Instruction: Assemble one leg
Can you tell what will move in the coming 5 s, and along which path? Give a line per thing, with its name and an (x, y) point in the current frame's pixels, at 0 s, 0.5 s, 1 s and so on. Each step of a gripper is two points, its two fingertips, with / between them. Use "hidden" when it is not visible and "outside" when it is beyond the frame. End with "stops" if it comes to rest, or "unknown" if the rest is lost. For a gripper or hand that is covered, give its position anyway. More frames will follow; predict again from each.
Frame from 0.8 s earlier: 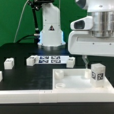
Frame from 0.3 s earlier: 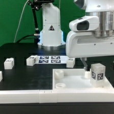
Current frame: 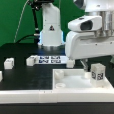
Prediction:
gripper: (90, 71)/(109, 69) (94, 71)/(104, 69) (94, 70)/(104, 70) (93, 70)/(102, 71) (94, 69)/(101, 72) (91, 68)/(104, 73) (90, 69)/(112, 72) (89, 71)/(111, 70) (89, 72)/(107, 70) (94, 72)/(102, 70) (93, 71)/(103, 71)

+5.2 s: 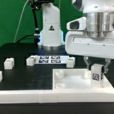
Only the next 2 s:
gripper: (93, 71)/(103, 72) (94, 70)/(101, 72) (96, 69)/(98, 73) (98, 69)/(97, 73) (98, 69)/(96, 73)

